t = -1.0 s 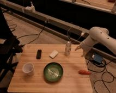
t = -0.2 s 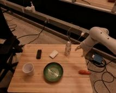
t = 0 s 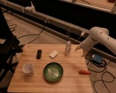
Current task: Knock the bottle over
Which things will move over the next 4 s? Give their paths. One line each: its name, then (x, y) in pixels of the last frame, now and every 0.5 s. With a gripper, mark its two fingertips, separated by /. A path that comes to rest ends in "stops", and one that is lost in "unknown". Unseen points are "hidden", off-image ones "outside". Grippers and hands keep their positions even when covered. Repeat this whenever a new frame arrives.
clear plastic bottle with white cap: (68, 49) (68, 49) (68, 49) (68, 49) (68, 49) (68, 49) (68, 49) (63, 52) (59, 55)
robot's right gripper: (82, 57)/(75, 50) (82, 57)/(75, 50) (79, 54)/(78, 53) (79, 51)/(78, 50) (79, 47)/(78, 47) (77, 45)/(76, 44) (72, 44)/(72, 43) (67, 47)/(67, 46) (66, 49)/(66, 48)

